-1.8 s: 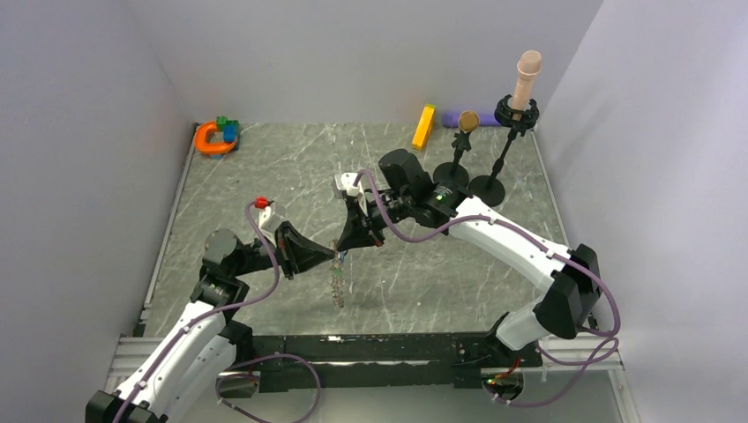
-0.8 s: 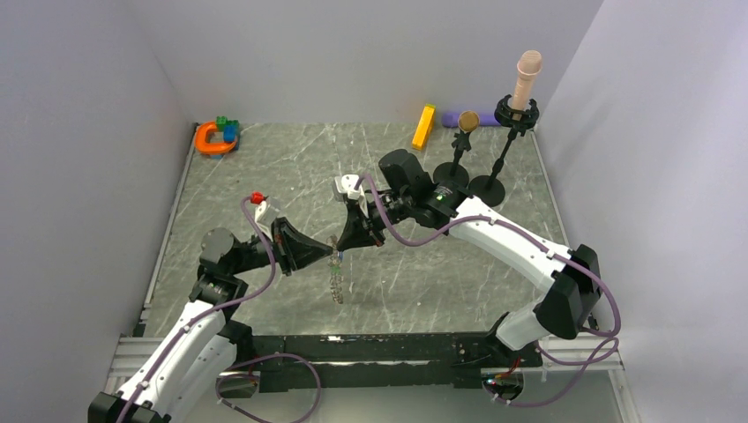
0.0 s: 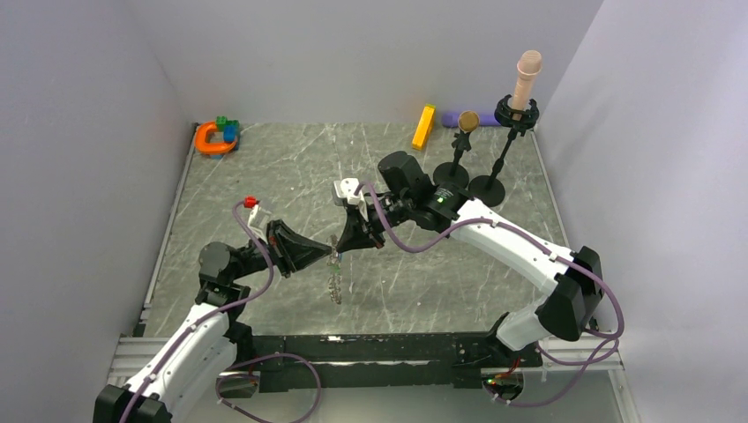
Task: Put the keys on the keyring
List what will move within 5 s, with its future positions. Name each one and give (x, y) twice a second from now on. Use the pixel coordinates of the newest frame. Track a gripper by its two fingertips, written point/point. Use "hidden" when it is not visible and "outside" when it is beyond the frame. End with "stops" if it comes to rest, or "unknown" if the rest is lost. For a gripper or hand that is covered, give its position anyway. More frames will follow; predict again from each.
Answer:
robot's right gripper: (336, 250)/(336, 250) (334, 248)/(334, 248) (335, 252)/(334, 248) (343, 246)/(341, 236) (340, 241)/(338, 232) (333, 240)/(332, 234) (331, 245)/(330, 238) (331, 246)/(330, 241) (329, 246)/(329, 246) (334, 252)/(334, 252) (338, 238)/(338, 238)

